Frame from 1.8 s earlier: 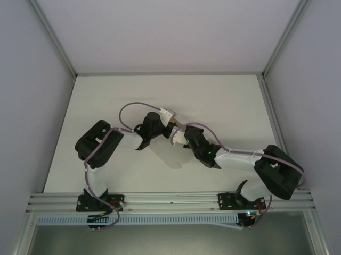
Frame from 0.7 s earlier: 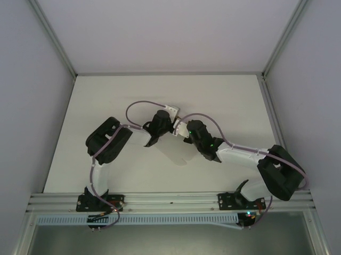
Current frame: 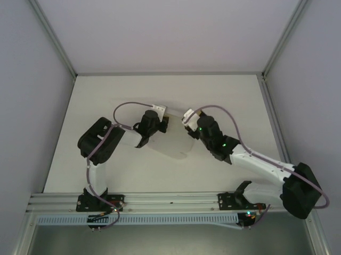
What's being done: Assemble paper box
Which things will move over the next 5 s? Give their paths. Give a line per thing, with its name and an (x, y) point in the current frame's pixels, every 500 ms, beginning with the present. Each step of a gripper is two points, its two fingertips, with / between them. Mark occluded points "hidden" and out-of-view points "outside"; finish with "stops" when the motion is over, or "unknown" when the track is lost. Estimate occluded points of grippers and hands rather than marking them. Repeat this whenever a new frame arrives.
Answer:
white paper box: (171, 133) (178, 143) (178, 142) (178, 140) (176, 137) (173, 133) (170, 130) (170, 129) (170, 126) (171, 123) (171, 120)
robot's left gripper: (168, 116)/(169, 116) (178, 124)/(179, 124) (178, 123)/(179, 124) (176, 122)/(177, 122) (174, 119)/(174, 119) (164, 107)/(164, 107) (162, 113)/(162, 113) (161, 109)/(162, 109) (159, 112)/(159, 112) (158, 112)/(159, 112) (156, 111)/(156, 111)
robot's right gripper: (189, 119)/(197, 112) (188, 113)/(200, 108) (184, 121)/(193, 118) (182, 120)/(190, 118) (183, 116)/(194, 112) (196, 103)/(216, 98) (188, 117)/(204, 111) (190, 106)/(208, 99) (183, 111)/(194, 100) (187, 106)/(189, 105) (181, 101)/(181, 101)

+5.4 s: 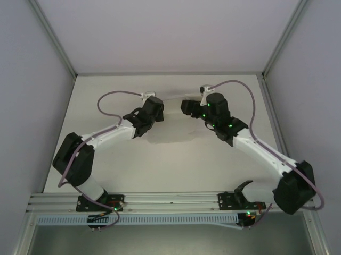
robot's right gripper: (184, 100)/(195, 100) (204, 120)/(222, 122) (200, 114)/(219, 114) (204, 115)/(223, 114) (198, 111)/(216, 109) (185, 109)/(202, 106) (187, 106)/(206, 104) (209, 108)/(229, 105) (196, 105)/(203, 102) (186, 108)/(186, 108) (178, 106)/(179, 106)

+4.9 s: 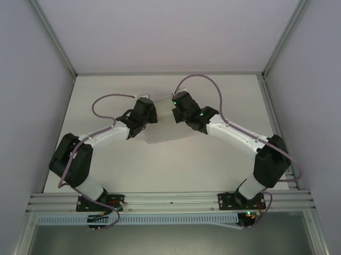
robot's right gripper: (180, 107)/(180, 107) (179, 103)/(179, 103) (179, 104)/(181, 104) (181, 106)/(197, 102) (215, 102)/(226, 102) (187, 113)/(192, 110) (180, 111)/(186, 107) (175, 115)/(182, 109) (179, 116)/(186, 110) (174, 117)/(182, 111) (175, 111)/(183, 107)

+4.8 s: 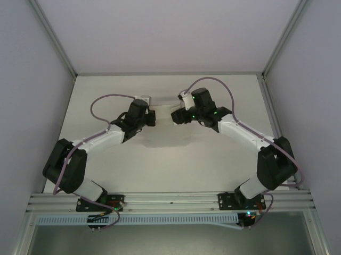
white paper box: (167, 121) (169, 120) (172, 116) (177, 114) (175, 115) (172, 116) (174, 114) (177, 112) (177, 113) (174, 115) (174, 115)
robot's left gripper: (154, 112)/(155, 112) (155, 112)/(156, 112) (156, 109)/(157, 109) (158, 109)/(159, 109) (157, 110)/(157, 110) (155, 110)/(155, 110) (155, 108)/(156, 108) (159, 105)/(159, 105) (159, 107)/(160, 107) (157, 108)/(157, 108) (157, 109)/(157, 109)
robot's right gripper: (172, 114)/(182, 108) (181, 107)/(183, 106) (186, 101)/(187, 100) (192, 102)/(193, 101) (186, 103)/(192, 102) (183, 106)/(189, 104) (184, 106)/(192, 103) (190, 100)/(191, 100) (189, 104)/(192, 103) (184, 105)/(193, 102) (184, 103)/(192, 100)

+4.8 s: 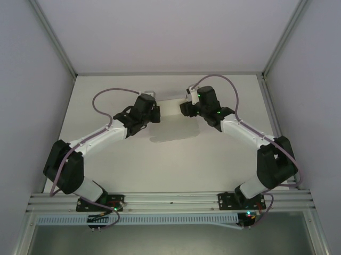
white paper box: (173, 115) (176, 114) (178, 114) (173, 114) (169, 124) (167, 138) (166, 136) (165, 133) (165, 132) (163, 129) (161, 125)
robot's left gripper: (157, 109)/(157, 109) (158, 110)/(159, 110) (158, 110)/(158, 110) (157, 110)/(158, 110) (158, 108)/(159, 108) (173, 119)/(173, 119) (175, 116)/(174, 132) (171, 96)/(177, 116) (114, 98)/(136, 99) (114, 110)/(134, 108) (112, 112)/(132, 109)
robot's right gripper: (182, 104)/(192, 100) (187, 103)/(188, 102) (190, 102)/(191, 101) (186, 105)/(196, 103) (190, 103)/(206, 100) (213, 121)/(231, 124) (213, 127)/(231, 131) (197, 121)/(211, 121) (173, 121)/(180, 117) (174, 124)/(176, 123) (176, 122)/(177, 122)

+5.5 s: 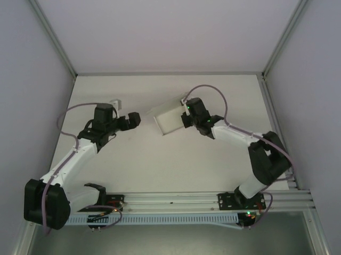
white paper box: (169, 115) (173, 103) (176, 101) (180, 99) (181, 97) (179, 96) (180, 96) (181, 97) (177, 98) (174, 98) (170, 97)
robot's left gripper: (122, 118)/(138, 115) (148, 108)/(160, 106) (155, 101)/(162, 100) (150, 106)/(160, 105) (158, 101)/(167, 99) (163, 98)/(163, 98) (163, 98)/(163, 98) (162, 102)/(162, 102) (161, 104)/(161, 104) (155, 103)/(155, 103) (153, 104)/(153, 104)
robot's right gripper: (186, 112)/(186, 112) (192, 101)/(193, 101) (194, 102)/(194, 102) (198, 101)/(198, 101) (194, 101)/(195, 101) (193, 100)/(193, 100) (193, 99)/(194, 99) (194, 101)/(194, 101) (190, 105)/(194, 105) (175, 103)/(187, 100) (186, 103)/(202, 103)

